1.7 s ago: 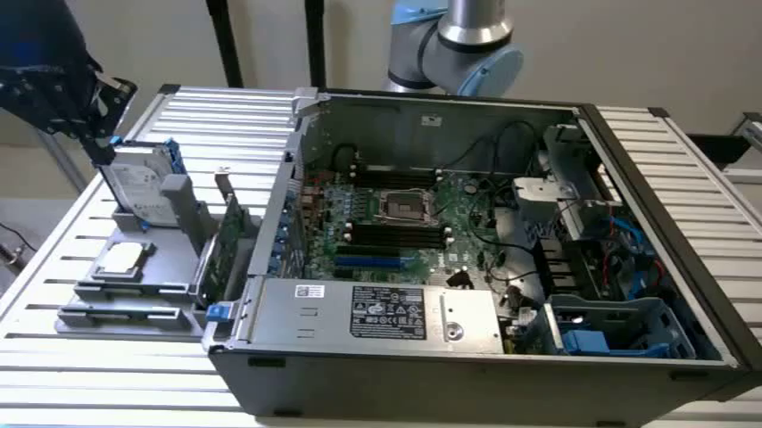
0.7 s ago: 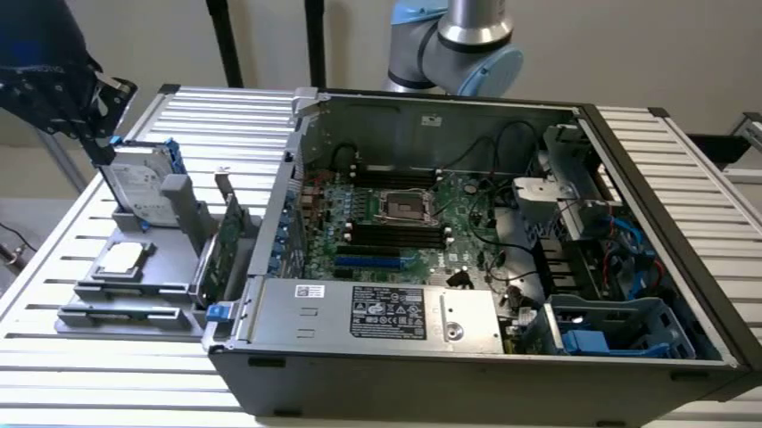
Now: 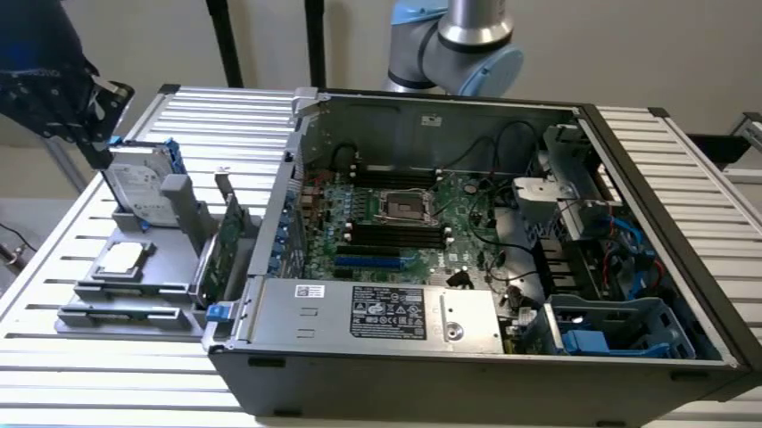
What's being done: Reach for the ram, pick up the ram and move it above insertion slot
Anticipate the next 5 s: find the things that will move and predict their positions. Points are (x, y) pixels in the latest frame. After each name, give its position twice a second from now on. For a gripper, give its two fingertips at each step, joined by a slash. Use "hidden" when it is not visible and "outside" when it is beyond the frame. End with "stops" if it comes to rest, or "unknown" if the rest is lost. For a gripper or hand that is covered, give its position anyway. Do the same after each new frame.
gripper: (106, 161)/(106, 161) (98, 175)/(97, 175) (88, 192)/(88, 192) (79, 210)/(78, 210) (76, 218)/(75, 217) stops

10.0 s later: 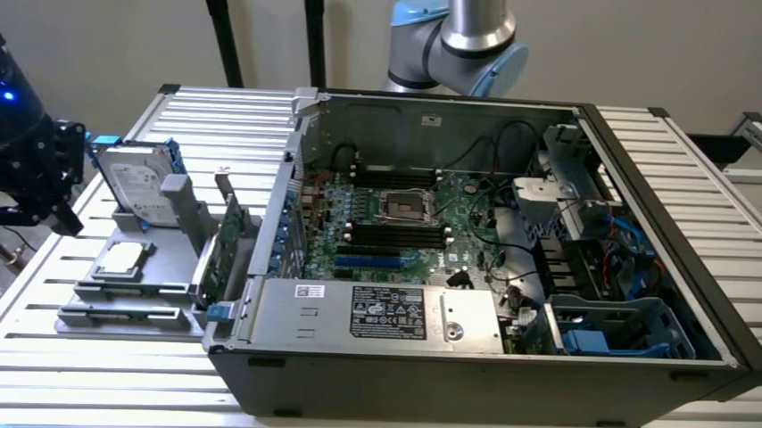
gripper: (73, 231)/(72, 231) (74, 232)/(73, 232) (77, 227)/(69, 238) (83, 225)/(69, 247) (87, 231)/(73, 253) (91, 238)/(77, 259) (94, 245)/(81, 267) (96, 254)/(83, 275) (98, 263)/(85, 284) (100, 269)/(87, 291) (104, 275)/(91, 296)

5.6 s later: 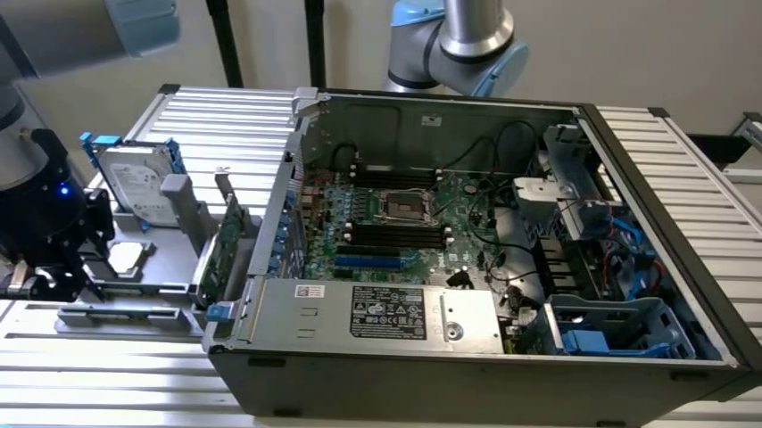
gripper: (108, 280)/(96, 302) (111, 285)/(100, 306) (114, 289)/(103, 310) (117, 293)/(107, 314) (120, 297)/(110, 318) (124, 301)/(114, 322) (127, 304)/(118, 325) (130, 305)/(121, 325) (132, 306)/(123, 326) (132, 308)/(124, 327) (128, 316)/(127, 319)

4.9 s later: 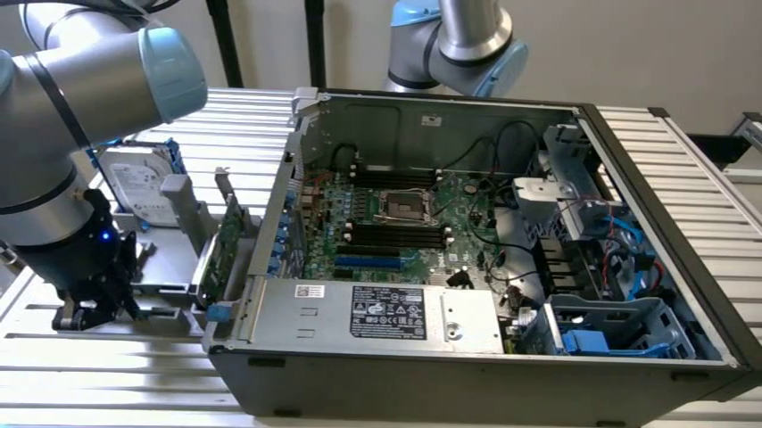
green RAM stick: (121, 314) (120, 313) (119, 312) (116, 304) (113, 295) (109, 286) (106, 275) (110, 262) (117, 248) (126, 236) (137, 227)
gripper: (128, 315)/(126, 320) (128, 316)/(127, 319) (127, 314)/(126, 317) (123, 308)/(121, 310) (117, 298)/(116, 301) (116, 287)/(115, 290) (118, 275)/(117, 278) (123, 263)/(122, 266) (131, 249)/(130, 252) (140, 235)/(138, 238) (148, 219)/(146, 222)

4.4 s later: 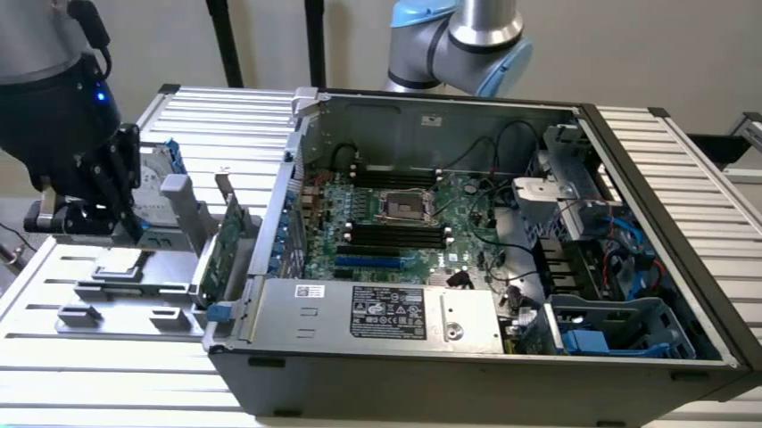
green RAM stick: (124, 238) (135, 229) (146, 221) (157, 212) (168, 203) (190, 202) (212, 200) (234, 198) (256, 197) (276, 197) (296, 195)
gripper: (138, 238)/(136, 241) (146, 222)/(145, 225) (158, 212)/(156, 215) (175, 206)/(174, 209) (194, 202)/(193, 205) (216, 200)/(215, 203) (238, 198)/(238, 202) (261, 197)/(260, 201) (282, 197)/(282, 200) (303, 197)/(303, 200) (322, 196)/(322, 199)

